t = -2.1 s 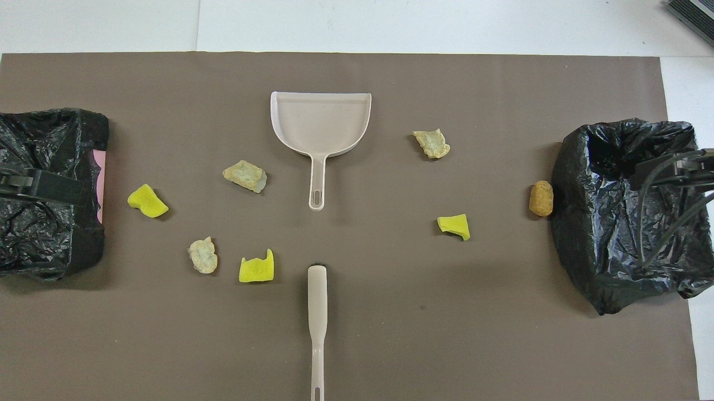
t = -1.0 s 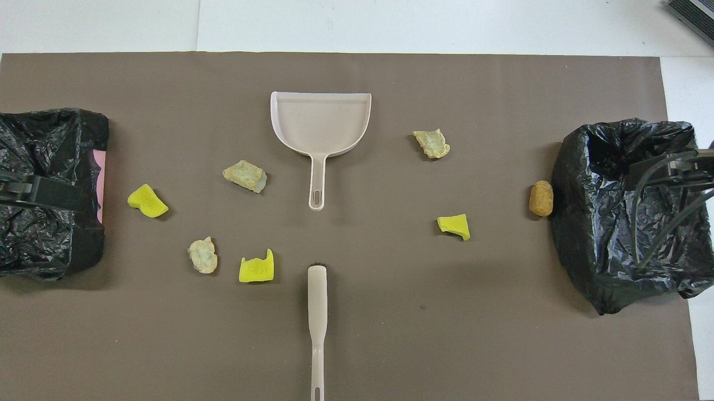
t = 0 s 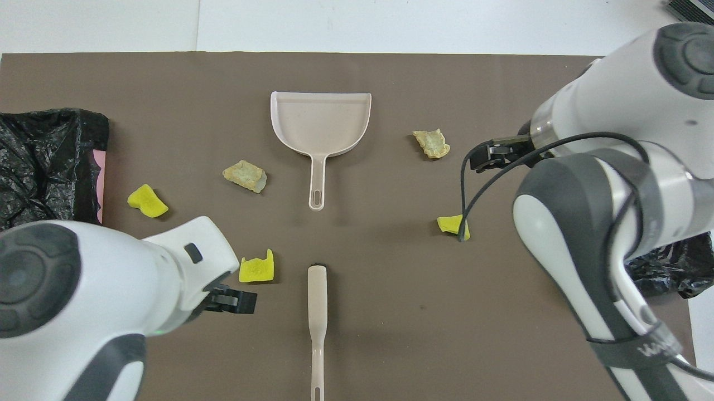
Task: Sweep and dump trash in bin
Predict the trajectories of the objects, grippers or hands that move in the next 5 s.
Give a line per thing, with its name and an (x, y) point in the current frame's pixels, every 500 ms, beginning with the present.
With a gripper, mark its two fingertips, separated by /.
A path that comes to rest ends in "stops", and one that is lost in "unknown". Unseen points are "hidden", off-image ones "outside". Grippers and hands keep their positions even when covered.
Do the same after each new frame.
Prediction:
beige dustpan: (320, 134) (320, 134) (320, 134) (320, 134) (329, 134) (342, 132) (347, 129) (349, 130) (349, 133) (351, 138) (373, 154)
beige hand brush: (318, 332) (318, 332) (318, 332) (318, 332) (322, 332) (300, 318) (233, 279) (152, 232) (119, 224) (119, 230) (159, 239)
yellow sponge chunk: (147, 200) (147, 200) (147, 200) (147, 200) (147, 200) (147, 200) (147, 200) (147, 200) (147, 200) (151, 202) (181, 212)
robot's left gripper: (241, 299)/(185, 290) (304, 351)/(254, 344) (339, 377)/(294, 371) (334, 379)/(301, 375) (324, 378)/(312, 376) (314, 380)/(301, 379) (245, 326)/(231, 328) (162, 269)/(148, 272) (126, 262)/(112, 265) (126, 270)/(112, 272) (166, 278)/(153, 279)
robot's right gripper: (529, 163)/(477, 166) (447, 171)/(402, 167) (386, 175)/(344, 161) (340, 183)/(303, 167) (330, 181)/(312, 174) (335, 174)/(321, 169) (341, 174)/(328, 171) (343, 177)/(330, 174) (345, 177)/(331, 175) (369, 182)/(354, 185) (426, 181)/(415, 192)

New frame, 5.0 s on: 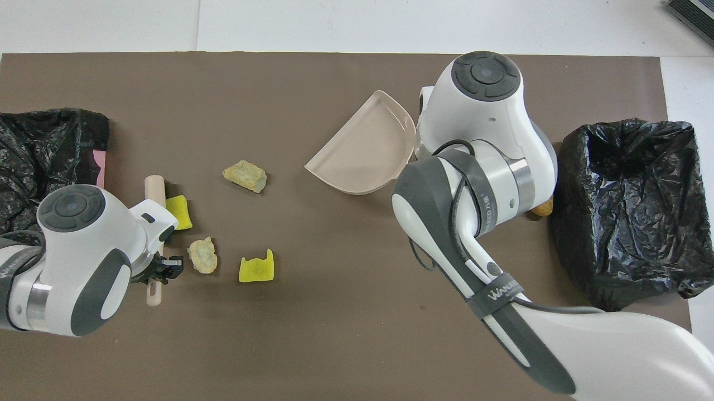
beige dustpan: (371, 150) (385, 203) (371, 234) (368, 245) (369, 257) (364, 259) (358, 262) stops
beige hand brush: (155, 238) (204, 245) (191, 254) (174, 288) (208, 299) (254, 280) (310, 290) (281, 258) (247, 224) (191, 163) (203, 175)
yellow sponge chunk: (177, 212) (231, 223) (236, 225) (236, 225) (241, 219) (259, 199) (274, 193) (274, 193) stops
notched yellow sponge piece: (257, 267) (257, 267) (257, 267) (257, 267) (263, 265) (285, 255) (347, 247) (357, 250) (363, 254) stops
pale orange-striped bread piece: (203, 255) (215, 259) (212, 259) (211, 260) (223, 253) (267, 227) (330, 228) (341, 230) (350, 232) stops
robot's left gripper: (162, 277)/(148, 279) (211, 285)/(198, 285) (197, 292)/(183, 294) (187, 329)/(174, 335) (235, 332)/(223, 339) (270, 316)/(258, 319) (318, 329)/(306, 330) (325, 337)/(312, 336) (247, 272)/(234, 269) (178, 204)/(166, 199) (178, 209)/(169, 202)
robot's right gripper: (423, 180)/(412, 191) (446, 207)/(442, 221) (428, 237)/(427, 251) (428, 239)/(427, 253) (430, 246)/(431, 260) (426, 249)/(426, 263) (419, 254)/(418, 269) stops

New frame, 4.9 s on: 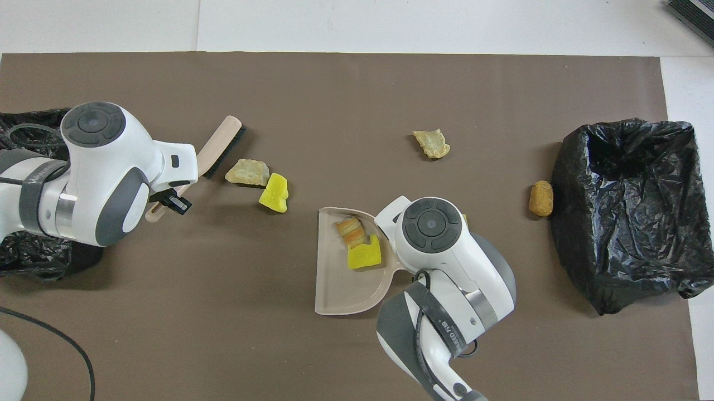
beige dustpan: (358, 262) (358, 262) (358, 262) (358, 262) (358, 258) (376, 240) (419, 217) (495, 203) (582, 207) (654, 213) (690, 223)
beige hand brush: (197, 168) (224, 200) (265, 243) (286, 257) (292, 259) (293, 266) (311, 303) (330, 342) (331, 348) stops
yellow sponge chunk: (274, 193) (292, 210) (332, 253) (340, 270) (343, 273) (359, 255) (401, 234) (475, 222) (563, 227) (634, 232) (676, 245)
notched yellow sponge piece: (364, 254) (364, 254) (364, 254) (371, 265) (374, 266) (391, 248) (435, 226) (509, 214) (597, 217) (657, 218) hidden
pale orange-striped bread piece: (350, 232) (350, 232) (350, 232) (353, 232) (354, 228) (369, 210) (409, 186) (481, 173) (565, 175) (635, 179) (676, 189)
oblong beige food chunk: (248, 172) (268, 191) (305, 234) (324, 246) (333, 246) (346, 228) (387, 206) (461, 192) (547, 197) (618, 202) (659, 214)
robot's left gripper: (176, 204)/(166, 197) (198, 233)/(189, 225) (237, 277)/(229, 268) (277, 303)/(267, 296) (295, 301)/(283, 300) (299, 298)/(286, 300) (323, 342)/(310, 343) (342, 392)/(330, 394) (348, 397)/(330, 399) (352, 348)/(307, 348) (249, 240)/(197, 235)
robot's right gripper: (419, 254)/(418, 269) (419, 255)/(418, 269) (419, 255)/(419, 269) (419, 255)/(419, 270) (420, 255)/(419, 269) (431, 237)/(430, 252) (483, 206)/(484, 221) (562, 187)/(563, 203) (659, 191)/(662, 207) outside outside

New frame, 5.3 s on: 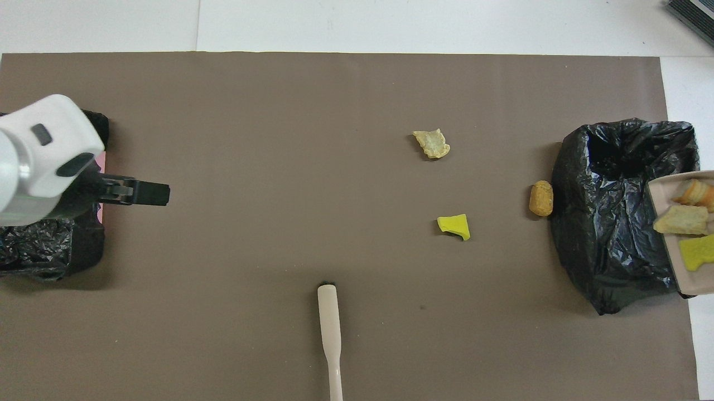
beige dustpan: (710, 229) (711, 234) (711, 238) (685, 228) (640, 213) (547, 201) (461, 184) (409, 171) (374, 167) (343, 166) (341, 166)
yellow sponge chunk: (700, 252) (664, 247) (652, 245) hidden hidden (655, 243) hidden (655, 243) stops
pale orange-striped bread piece: (698, 195) (668, 199) (656, 204) hidden hidden (656, 206) hidden (656, 206) stops
oblong beige food chunk: (682, 221) (639, 204) (627, 196) hidden hidden hidden hidden (630, 196) stops
robot's left gripper: (163, 194)/(105, 188) (71, 183)/(4, 169) (71, 186)/(6, 170) (70, 193)/(5, 176) (71, 197)/(4, 188) (66, 201)/outside stops
robot's right gripper: outside outside outside outside outside (628, 190)/(628, 208) (520, 199)/(514, 213) (460, 207)/(448, 216) (394, 218)/(379, 220) (348, 213)/(333, 212) (367, 222)/(325, 225)

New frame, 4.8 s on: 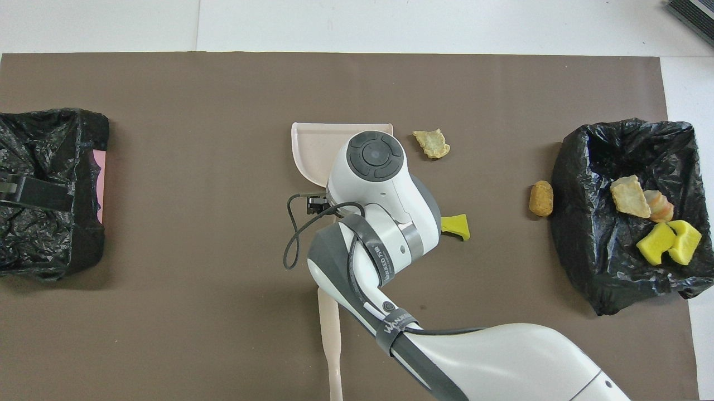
beige dustpan: (341, 166) (341, 166) (341, 166) (341, 166) (341, 166) (341, 166) (342, 165) (345, 158) (336, 156) (327, 166) (330, 189)
beige hand brush: (332, 351) (332, 351) (332, 351) (332, 351) (332, 351) (332, 351) (329, 352) (333, 349) (374, 324) (465, 280) (538, 247)
robot's left gripper: (64, 203)/outside (80, 193)/(11, 183) (191, 178)/(134, 163) (295, 195)/(245, 183) (358, 215)/(313, 208) (358, 223)/(317, 217) (350, 222)/(326, 219) (344, 220)/(330, 218) (309, 212)/(296, 205) (273, 204)/(265, 192) (266, 212)/(262, 198)
robot's right gripper: (357, 212)/(323, 212) (365, 250)/(320, 256) (365, 314)/(320, 324) (358, 357)/(318, 364) (355, 375)/(326, 380) (353, 381)/(327, 385) (340, 387)/(329, 388) (341, 387)/(329, 389) (365, 360)/(352, 358) (448, 314)/(436, 311) (532, 280)/(519, 277)

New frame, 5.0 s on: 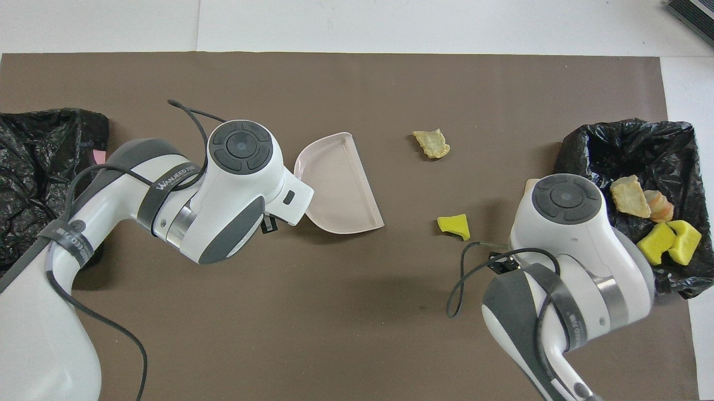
beige dustpan: (329, 188) (336, 202) (342, 210) (341, 214) (341, 214) (342, 214) (342, 213) (341, 205) stops
beige hand brush: (537, 247) (549, 245) (541, 239) (488, 239) (438, 241) (396, 237) (440, 208) (478, 181) (465, 168) (420, 194) (412, 212)
small yellow sponge wedge: (454, 226) (454, 226) (454, 226) (454, 226) (399, 225) (330, 216) (329, 215) (329, 209) (327, 205) (324, 209) (323, 220)
brown nugget: hidden (539, 197) (529, 196) (472, 197) (410, 205) (357, 217) (355, 216) (353, 206) (351, 202) (349, 207) (350, 229)
crumpled beige food scrap: (432, 144) (432, 144) (432, 144) (432, 144) (432, 144) (432, 144) (432, 144) (432, 144) (427, 146) (378, 179) (368, 203)
robot's left gripper: (266, 211)/(262, 198) (270, 225)/(267, 211) (275, 232)/(272, 218) (274, 234)/(272, 220) (274, 235)/(271, 221) (274, 236)/(271, 222) (277, 236)/(274, 223) (279, 236)/(274, 223) (279, 236)/(273, 223) stops
robot's right gripper: (527, 281)/(514, 278) (576, 275)/(563, 275) (569, 263)/(557, 264) (504, 264)/(493, 265) (439, 272)/(428, 273) (402, 267)/(391, 269) (453, 234)/(442, 236) (503, 201)/(493, 205) (482, 181)/(473, 187) (435, 210)/(426, 217) (431, 232)/(423, 240)

